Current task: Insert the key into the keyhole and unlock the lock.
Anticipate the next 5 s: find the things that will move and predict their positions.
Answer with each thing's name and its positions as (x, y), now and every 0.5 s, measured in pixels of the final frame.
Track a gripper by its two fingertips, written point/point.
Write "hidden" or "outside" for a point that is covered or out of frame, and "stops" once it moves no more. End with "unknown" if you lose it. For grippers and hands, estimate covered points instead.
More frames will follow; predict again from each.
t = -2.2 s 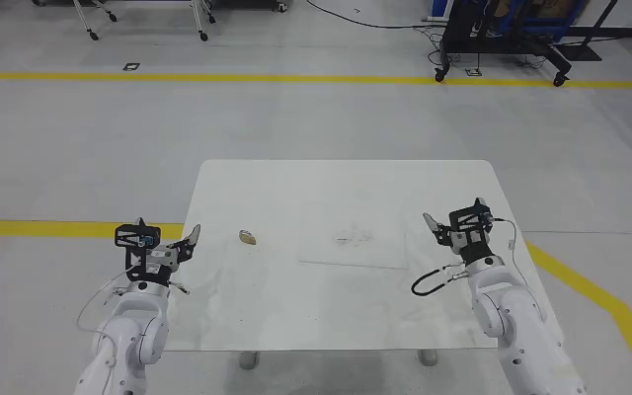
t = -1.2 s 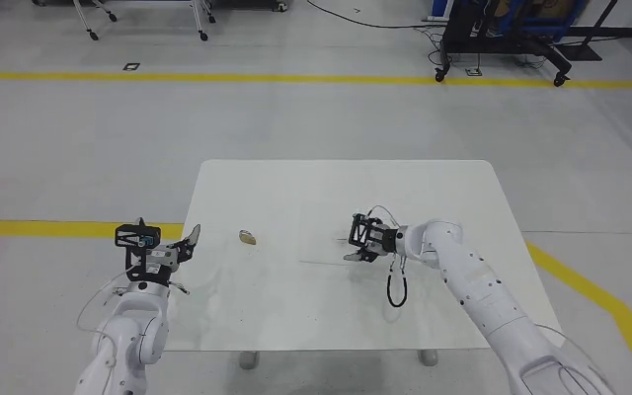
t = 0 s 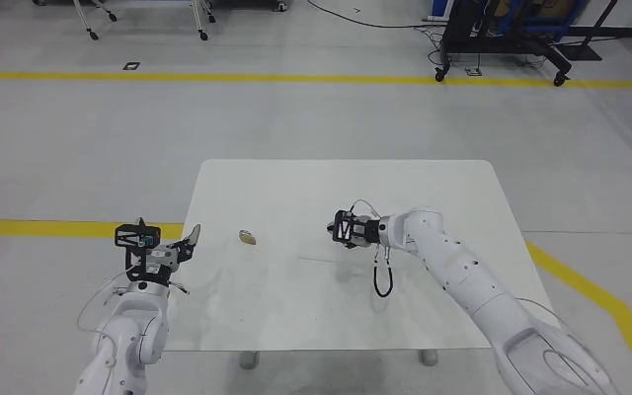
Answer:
small silver key: hidden (324, 230) (323, 221) (323, 212) (318, 207) (306, 208) (300, 210) (297, 211) (289, 222) (285, 242) (285, 252)
robot's left gripper: (143, 219)/(207, 226) (143, 219)/(207, 226) (142, 218)/(206, 226) (241, 226)/(261, 245) (273, 230)/(270, 242) (297, 215)/(296, 222) (300, 211)/(300, 213) (299, 209)/(299, 209) (285, 220)/(285, 220) (281, 250)/(281, 251) (285, 251)/(285, 251)
robot's right gripper: (328, 232)/(328, 231) (322, 231)/(322, 231) (328, 216)/(328, 216) (326, 201)/(326, 201) (326, 197)/(326, 197) (309, 197)/(309, 197) (303, 199)/(303, 199) (303, 199)/(303, 199) (303, 213)/(304, 206) (296, 249)/(296, 243) (288, 253)/(288, 251)

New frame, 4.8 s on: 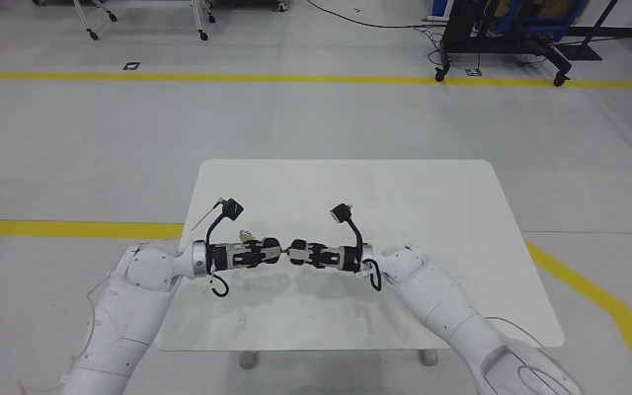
small silver key: (284, 252) (286, 253) (304, 234) (311, 230) stops
brass padlock: (247, 237) (247, 237) (247, 237) (247, 237) (247, 237) (248, 235) (251, 233) (252, 234) (250, 235) (261, 234) (281, 229)
robot's left gripper: (284, 250)/(284, 251) (285, 252)/(285, 252) (229, 218)/(253, 232) (213, 215)/(252, 244) (236, 221)/(257, 239) (250, 235)/(251, 235) (253, 230)/(255, 232) (250, 225)/(260, 233) (252, 226)/(252, 226) (261, 223)/(262, 223) (288, 216)/(288, 216)
robot's right gripper: (289, 253)/(289, 251) (288, 252)/(288, 252) (308, 235)/(308, 235) (316, 231)/(316, 231) stops

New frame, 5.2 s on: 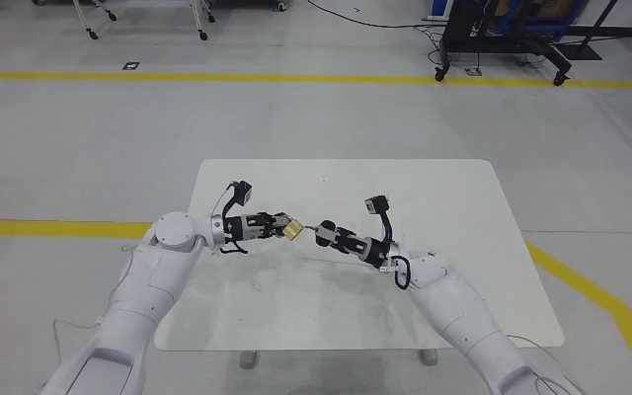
small silver key: (311, 227) (314, 226) (316, 226) (318, 231) (319, 244) (318, 252) (315, 254) stops
brass padlock: (290, 227) (293, 234) (296, 241) (299, 245) stops
robot's left gripper: (292, 220)/(292, 220) (299, 220)/(299, 220) (302, 238)/(302, 238) (303, 243)/(303, 243) (305, 241)/(305, 241) (305, 246)/(305, 245) (305, 249)/(306, 249) (306, 250)/(306, 250) (306, 249)/(306, 249) (306, 250)/(307, 249) (306, 242)/(307, 242)
robot's right gripper: (316, 229)/(316, 229) (329, 215)/(329, 215) (314, 231)/(314, 231) (321, 226)/(321, 226) (318, 250)/(318, 249) (320, 254)/(320, 253) (318, 257)/(318, 257) (317, 257)/(317, 257) (322, 256)/(322, 256) (317, 260)/(317, 260) (326, 256)/(326, 256)

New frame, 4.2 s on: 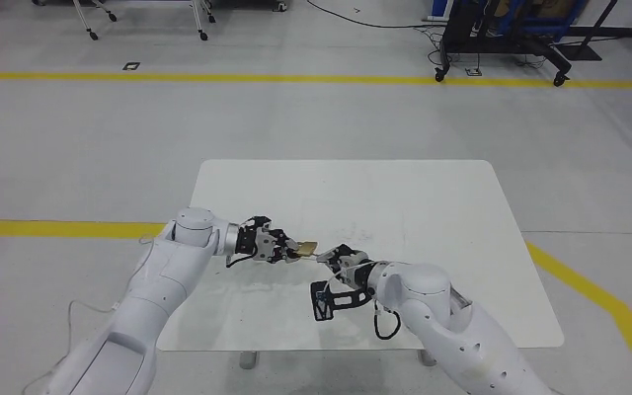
small silver key: (316, 256) (313, 255) (310, 255) (308, 254) (308, 250) (307, 245) (304, 237) (305, 228) (300, 224) stops
brass padlock: (303, 248) (301, 248) (299, 247) (297, 246) (298, 240) (297, 235) (292, 223) (288, 209) stops
robot's left gripper: (306, 249)/(306, 249) (305, 248)/(305, 247) (307, 243)/(307, 242) (306, 241)/(306, 240) (305, 231)/(305, 231) (305, 231)/(305, 231) (300, 217)/(300, 217) (292, 198)/(292, 197) (294, 200)/(294, 199) (296, 202)/(296, 202) (297, 204)/(297, 204)
robot's right gripper: (322, 256)/(322, 255) (321, 259)/(321, 259) (318, 256)/(318, 256) (312, 255)/(312, 255) (315, 249)/(315, 249) (313, 246)/(313, 245) (311, 236)/(311, 236) (313, 228)/(313, 227) (307, 223)/(307, 223) stops

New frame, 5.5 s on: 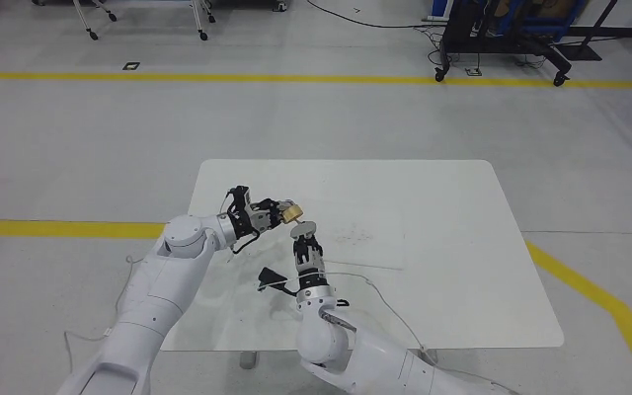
brass padlock: (290, 210) (292, 210) (295, 215) (295, 216) (293, 213) (293, 212) (294, 214) (294, 215) (293, 214) (289, 217) (298, 222)
robot's right gripper: (304, 222)/(304, 222) (306, 222)/(305, 222) (305, 222)/(304, 222) (312, 231)/(299, 217) (316, 245)/(301, 220) (297, 257)/(317, 215) (297, 240)/(305, 221) (300, 231)/(300, 230) (302, 229)/(302, 229) (305, 228)/(306, 226) (308, 258)/(348, 207)

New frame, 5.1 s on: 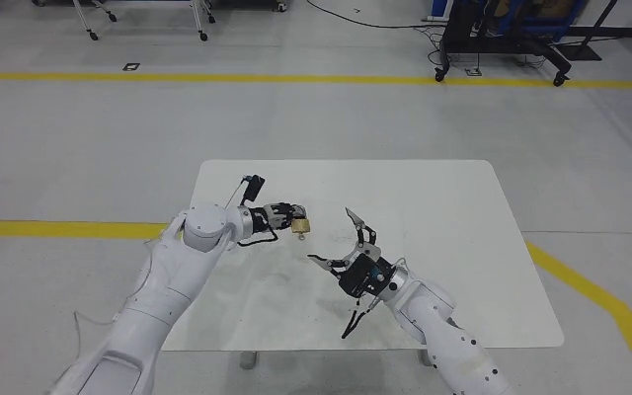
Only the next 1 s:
small silver key: (301, 235) (331, 243) (329, 244)
brass padlock: (300, 223) (327, 232) (323, 233)
robot's left gripper: (307, 211)/(307, 211) (320, 226)/(330, 218) (289, 199)/(300, 171)

